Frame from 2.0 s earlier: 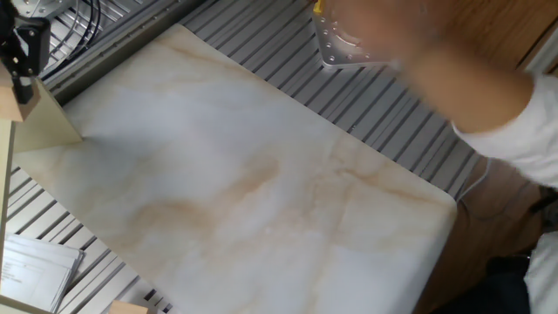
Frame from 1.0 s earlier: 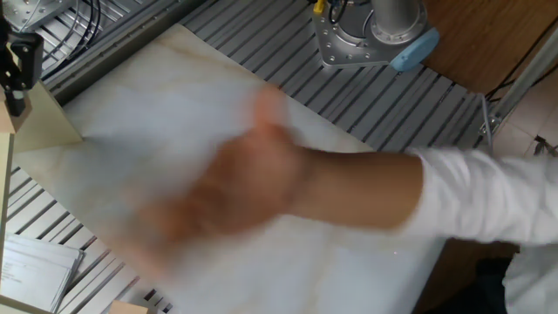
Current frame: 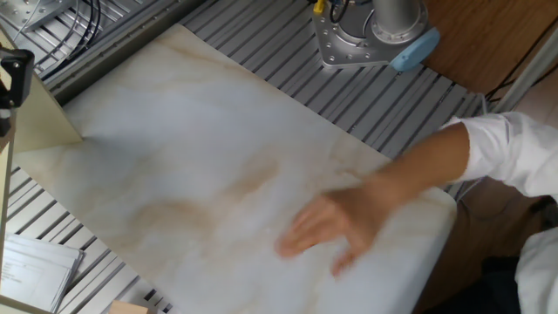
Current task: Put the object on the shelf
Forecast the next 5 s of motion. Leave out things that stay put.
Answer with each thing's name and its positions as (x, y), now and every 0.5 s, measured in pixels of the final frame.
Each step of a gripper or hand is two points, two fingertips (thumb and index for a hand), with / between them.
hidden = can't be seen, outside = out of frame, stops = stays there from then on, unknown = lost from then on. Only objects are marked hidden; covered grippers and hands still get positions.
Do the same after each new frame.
wooden block: (3, 132) (2, 144) (2, 148) (0, 141) hidden hidden hidden hidden hidden hidden hidden
black robot gripper: (3, 134)/(0, 119) (1, 147)/(0, 131) (1, 151)/(0, 135) (0, 144)/(0, 128) (0, 140)/(0, 125) (0, 139)/(0, 123) (0, 137)/(0, 122) (0, 130)/(0, 114) (0, 118)/(0, 103) (0, 107)/(0, 92) (0, 105)/(0, 90)
human hand: (335, 274)/(280, 255) (346, 260)/(330, 273) (366, 250)/(360, 223) (357, 268)/(352, 251) (354, 277)/(348, 261) (353, 283)/(339, 266) (353, 288)/(330, 270) (364, 281)/(335, 267) (382, 265)/(350, 259) (385, 256)/(349, 250) (396, 254)/(376, 226)

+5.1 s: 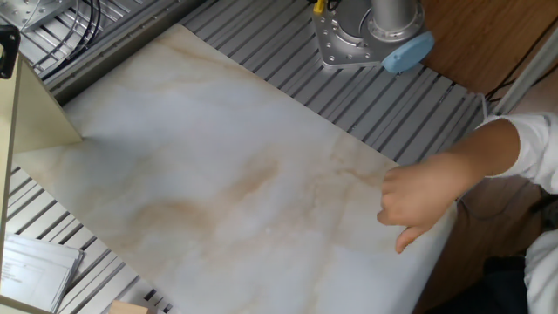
human hand: (398, 253)/(382, 221) (371, 295)/(361, 283) (345, 297)/(341, 294) (347, 298)/(340, 296) stops

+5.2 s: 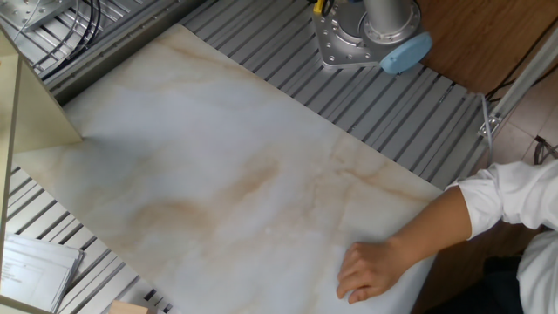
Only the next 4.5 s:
cream wooden shelf: (19, 148) (19, 148) (19, 148) (19, 148) (19, 148) (19, 148) (19, 148) (19, 148) (19, 148) (31, 140)
black robot gripper: outside outside outside outside (14, 90)/(5, 85) (42, 78)/(18, 79) (75, 72)/(69, 72) (111, 79)/(105, 79) (147, 81)/(141, 81) (174, 74)/(168, 74)
human hand: (349, 302)/(340, 297) (349, 302)/(340, 297) (349, 302)/(340, 297) (349, 302)/(340, 297) (347, 301)/(339, 297) (346, 302)/(338, 297) (303, 284)/(295, 280) (140, 272)/(123, 261) (19, 264)/(6, 241) (21, 230)/(0, 204)

